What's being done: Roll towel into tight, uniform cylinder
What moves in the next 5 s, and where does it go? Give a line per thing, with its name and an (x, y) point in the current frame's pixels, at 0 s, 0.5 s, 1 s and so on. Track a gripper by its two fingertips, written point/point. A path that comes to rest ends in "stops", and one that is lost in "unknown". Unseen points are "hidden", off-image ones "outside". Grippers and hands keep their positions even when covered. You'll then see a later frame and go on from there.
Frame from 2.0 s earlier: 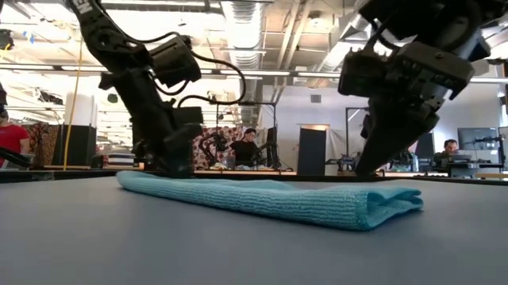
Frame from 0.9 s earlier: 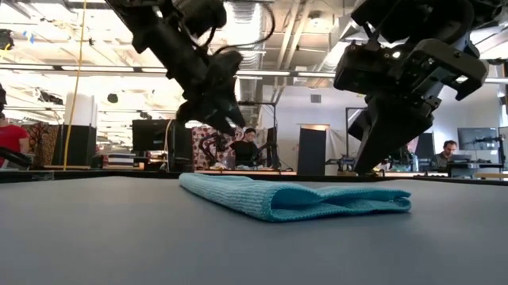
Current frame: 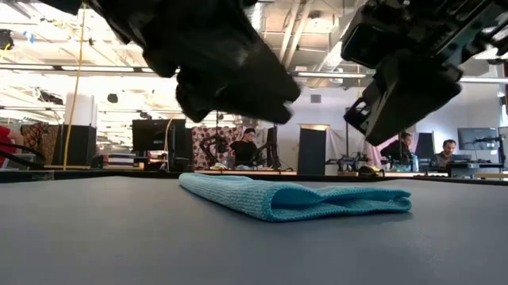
light blue towel: (295, 198) (295, 198) (295, 198) (295, 198) (295, 198) (295, 197) (295, 197) (295, 197) (296, 199) (309, 202) (342, 205)
robot's left gripper: (294, 110)/(301, 89) (278, 109)/(267, 101) (258, 168)/(246, 170) (326, 203)/(334, 215) (323, 119)/(334, 117) (299, 133)/(307, 138) (277, 166)/(278, 175) (267, 194)/(267, 206) (266, 211)/(269, 222) (260, 228)/(260, 228) (313, 204)/(313, 204)
robot's right gripper: (376, 135)/(375, 136) (463, 111)/(461, 113) (501, 108)/(497, 111) (461, 91)/(458, 92) (460, 95)/(457, 96) (436, 97)/(428, 99) (430, 162)/(409, 161) (432, 167)/(392, 164) (422, 198)/(387, 192) (425, 240)/(406, 235) (490, 204)/(488, 204)

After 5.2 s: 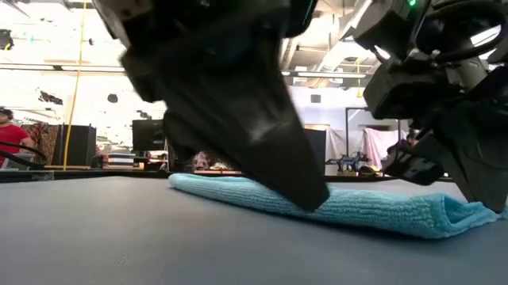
light blue towel: (356, 206) (353, 203) (355, 204) (355, 205) (358, 207) (367, 206) (367, 205) (364, 205) (364, 206) (364, 211) (363, 211)
robot's left gripper: (327, 191)/(327, 191) (369, 136)/(381, 135) (425, 169)/(460, 192) (426, 198)/(450, 217) (417, 239)/(418, 240) outside (456, 108)/(456, 107) (470, 132)/(471, 132) outside (448, 219)/(448, 219) (442, 227)/(442, 227)
robot's right gripper: (494, 212)/(492, 213) (474, 201)/(473, 201) (486, 202)/(485, 203) (483, 201)/(482, 203) (486, 203)/(484, 204) outside (497, 219)/(497, 220) (490, 221)/(490, 222) (479, 223)/(479, 224) (480, 222)/(480, 226) (477, 176)/(476, 187)

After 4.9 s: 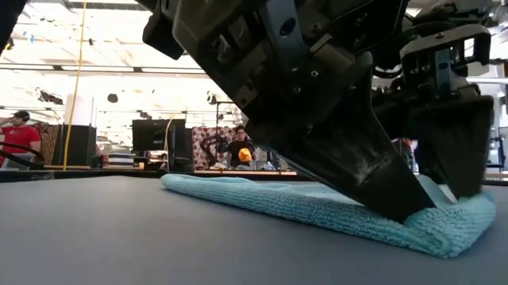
light blue towel: (363, 211) (365, 211) (366, 212) (366, 213) (367, 214) (367, 215) (372, 216) (375, 215) (373, 210) stops
robot's left gripper: (442, 226)/(442, 226) (438, 230)/(438, 230) (436, 235)/(436, 235) (435, 240)/(435, 240) (433, 242)/(433, 242) (438, 241)/(438, 241) (450, 236)/(450, 236) (385, 163)/(385, 163) outside (443, 84)/(500, 34) (477, 119)/outside
robot's right gripper: (469, 192)/(469, 202) outside/(504, 146) outside/(488, 141) outside/(493, 163) outside/(480, 176) outside/(477, 238) outside outside outside (494, 198)/(493, 199) (504, 204)/(503, 205)

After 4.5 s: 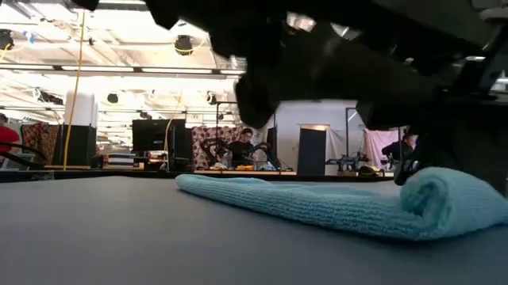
light blue towel: (371, 205) (370, 209) (370, 211) (372, 212) (378, 215) (380, 218) (380, 218) (381, 217) (382, 213) (383, 210) (383, 207)
robot's left gripper: (443, 84)/(500, 34) (477, 119)/outside (473, 226)/(501, 223) (490, 247)/(496, 246) outside outside outside outside outside outside (440, 131)/(442, 130)
robot's right gripper: (494, 198)/(493, 199) (504, 204)/(503, 205) (501, 199)/(497, 203) outside (496, 100)/(474, 114) outside outside outside outside outside outside

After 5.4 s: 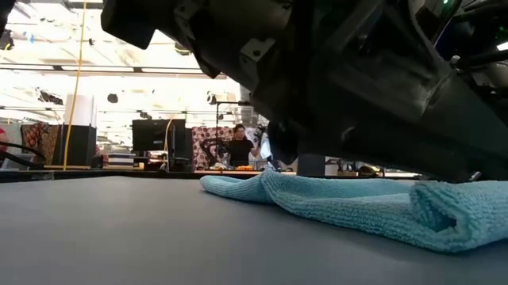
light blue towel: (381, 206) (383, 210) (385, 214) (387, 218) (392, 223) (396, 225) (397, 225) (398, 221) (399, 218) (397, 212) (391, 197)
robot's left gripper: (471, 163)/outside (440, 194)/outside (421, 210)/(468, 208) (484, 265)/(485, 265) outside outside outside outside outside (447, 169)/(469, 157) (444, 70)/(462, 54)
robot's right gripper: outside outside outside outside outside outside outside outside outside outside (502, 194)/(501, 195)

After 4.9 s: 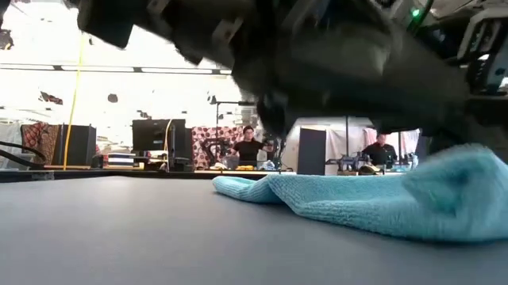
light blue towel: (392, 199) (386, 188) (387, 203) (383, 208) (384, 207) (382, 209) (379, 209) (372, 208) stops
robot's left gripper: (450, 101)/(469, 85) (420, 95)/(435, 83) (465, 160)/(473, 155) (442, 223)/(442, 223) (441, 242)/(441, 242) (456, 235)/(456, 235) (463, 235)/(463, 235) (459, 243)/(459, 242) (444, 259)/(444, 259) (436, 253)/(436, 253) (438, 256)/(438, 256)
robot's right gripper: outside (488, 207)/(487, 208) (480, 210)/(479, 211) (485, 204)/(480, 211) (462, 124)/(453, 141) (320, 163)/(319, 169) (289, 192)/(289, 193) (280, 182)/(281, 181) (328, 109)/(324, 113) outside/(497, 116) outside/(478, 172)

